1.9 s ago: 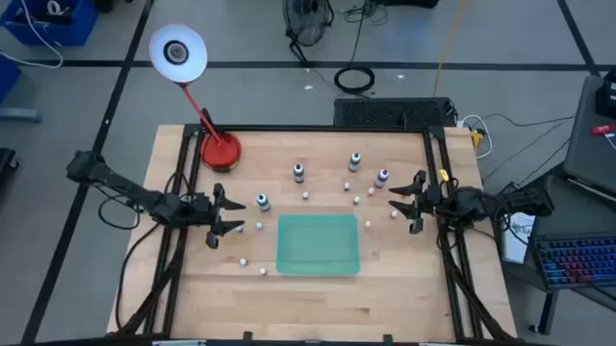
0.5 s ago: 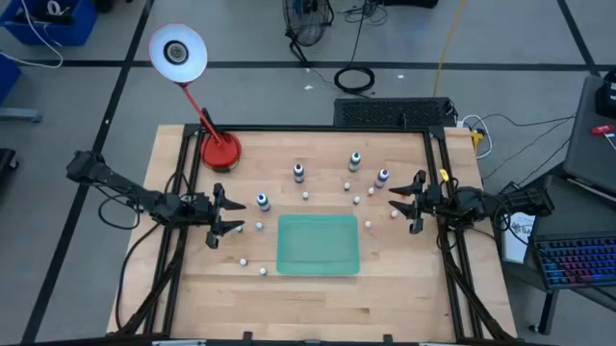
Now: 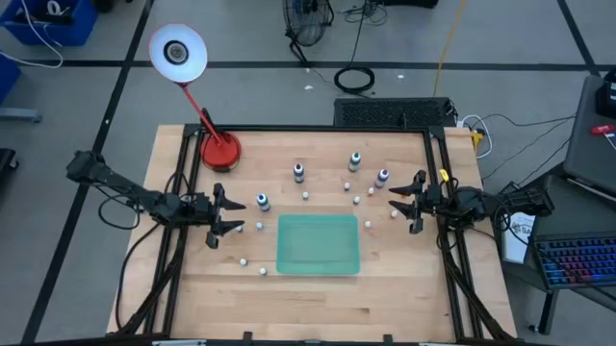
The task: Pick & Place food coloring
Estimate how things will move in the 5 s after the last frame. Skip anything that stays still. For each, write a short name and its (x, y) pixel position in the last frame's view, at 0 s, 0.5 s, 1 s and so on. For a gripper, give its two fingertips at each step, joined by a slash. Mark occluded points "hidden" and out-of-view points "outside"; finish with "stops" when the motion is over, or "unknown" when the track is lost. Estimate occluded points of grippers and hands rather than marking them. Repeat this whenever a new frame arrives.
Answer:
robot's right gripper: (386, 203)/(387, 193) (386, 203)/(387, 193) (386, 203)/(387, 193) (386, 203)/(387, 193) (386, 203)/(387, 193) (386, 203)/(387, 193) (386, 203)/(387, 193) (386, 203)/(387, 193) (386, 202)/(387, 193) (390, 188)/(391, 182) (401, 178)/(407, 171)

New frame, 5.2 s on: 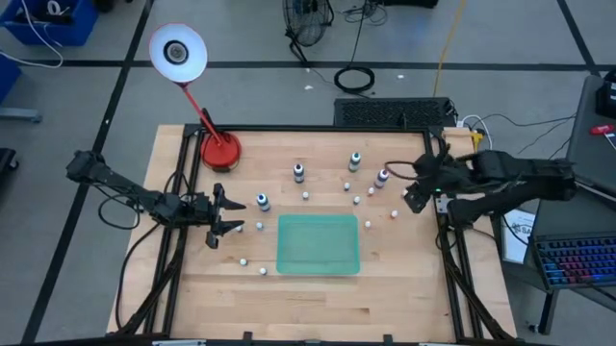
robot's right gripper: (405, 186)/(414, 178) (412, 194)/(424, 185) (403, 198)/(414, 192) (397, 197)/(408, 193) (397, 195)/(407, 191) (398, 194)/(405, 191) (401, 191)/(404, 190) (396, 195)/(399, 194) (366, 193)/(367, 191) (305, 224)/(306, 221) (310, 245)/(311, 242)

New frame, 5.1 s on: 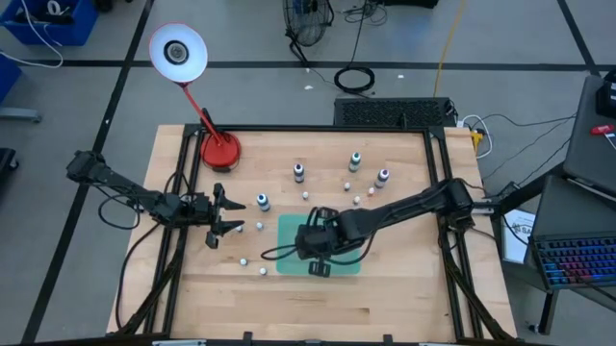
robot's right gripper: (314, 245)/(315, 242) (319, 249)/(320, 246) (318, 251)/(321, 241) (344, 233)/(349, 224) (390, 219)/(398, 211) (390, 216)/(398, 209) (389, 213)/(398, 208) (389, 215)/(397, 209) (388, 216)/(396, 210) (391, 214)/(394, 212) (379, 211)/(382, 209)

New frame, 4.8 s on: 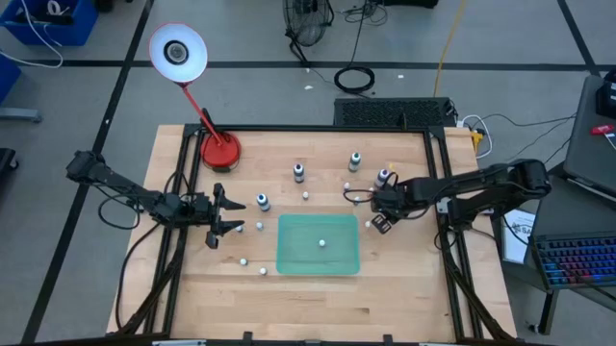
robot's right gripper: (387, 214)/(389, 212) (353, 210)/(354, 207) (329, 234)/(330, 231) (335, 238)/(336, 235) (335, 241)/(337, 234) (336, 236)/(339, 229) (368, 224)/(372, 216) (370, 223)/(374, 216) (368, 224)/(372, 217) stops

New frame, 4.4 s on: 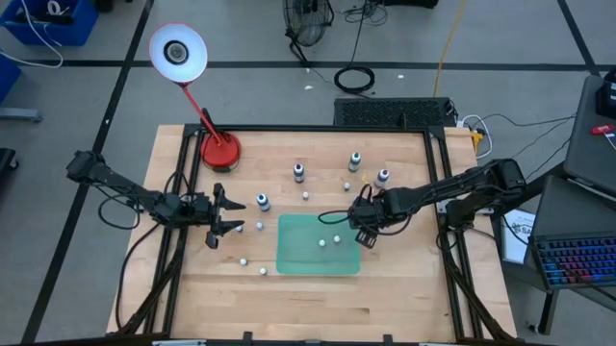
robot's right gripper: (365, 225)/(370, 216) (365, 227)/(371, 216) (363, 225)/(369, 215) (365, 223)/(369, 217) (367, 224)/(368, 222) (342, 228)/(343, 226) (329, 250)/(330, 247) (332, 258)/(332, 255) (330, 263)/(331, 255) (333, 255)/(334, 247) (361, 198)/(367, 190)

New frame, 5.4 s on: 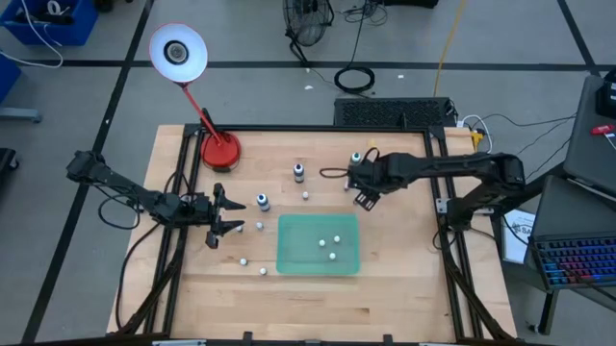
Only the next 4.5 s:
robot's right gripper: (371, 189)/(380, 178) (365, 193)/(373, 184) (364, 194)/(372, 185) (365, 195)/(370, 190) (368, 190)/(369, 188) (360, 199)/(361, 197) (349, 235)/(349, 233) (344, 253)/(344, 251) stops

